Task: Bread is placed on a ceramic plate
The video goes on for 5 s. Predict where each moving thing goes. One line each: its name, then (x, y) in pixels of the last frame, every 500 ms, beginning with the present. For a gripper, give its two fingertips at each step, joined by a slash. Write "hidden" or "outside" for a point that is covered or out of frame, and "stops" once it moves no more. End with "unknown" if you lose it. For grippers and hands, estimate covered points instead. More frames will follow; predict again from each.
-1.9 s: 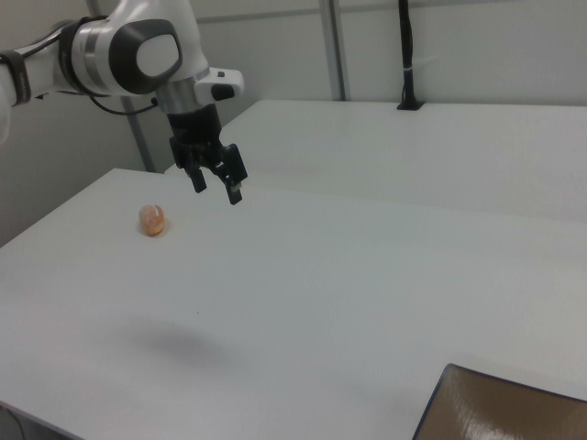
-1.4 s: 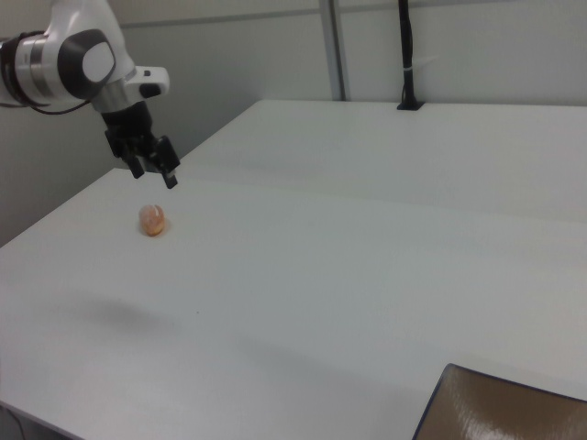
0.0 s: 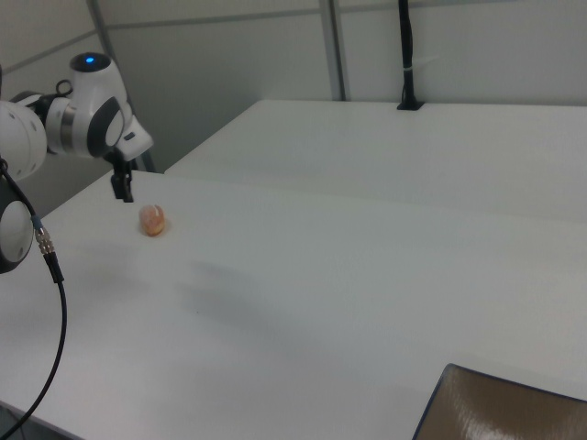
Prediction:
bread roll: (152, 220) (152, 220) (153, 220) (155, 219) (158, 217) (157, 215) (168, 208) (181, 201) (209, 204) (252, 218) (301, 241)
gripper: (131, 201)/(135, 171) (110, 207)/(126, 178) (120, 216)/(144, 192) (139, 225)/(162, 202) (149, 222)/(164, 208) (155, 214)/(159, 210) (145, 201)/(149, 197) (169, 187)/(171, 181) (217, 206)/(218, 201) (260, 213)/(259, 208) (303, 230)/(300, 224)

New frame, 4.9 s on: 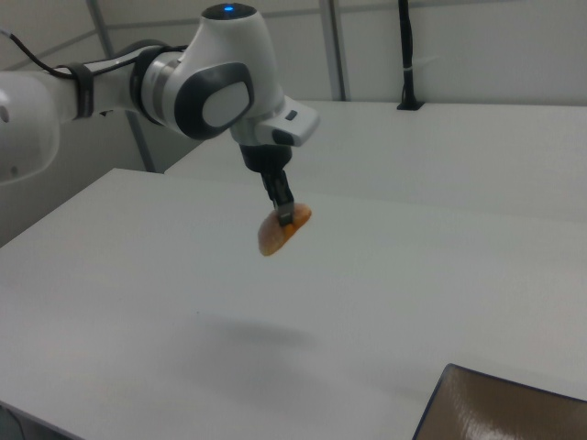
bread roll: (283, 228) (350, 275) (397, 326) (439, 379) (483, 405) (526, 429) (532, 438) (513, 435) stops
gripper: (287, 223)/(285, 217) (356, 265)/(351, 259) (407, 321)/(402, 315) (446, 369)/(439, 362) (465, 389)/(453, 376) (481, 402)/(441, 359) (467, 352)/(428, 314) (382, 271)/(349, 240) (310, 223)/(275, 205) (272, 207)/(232, 198) (250, 202)/(209, 196)

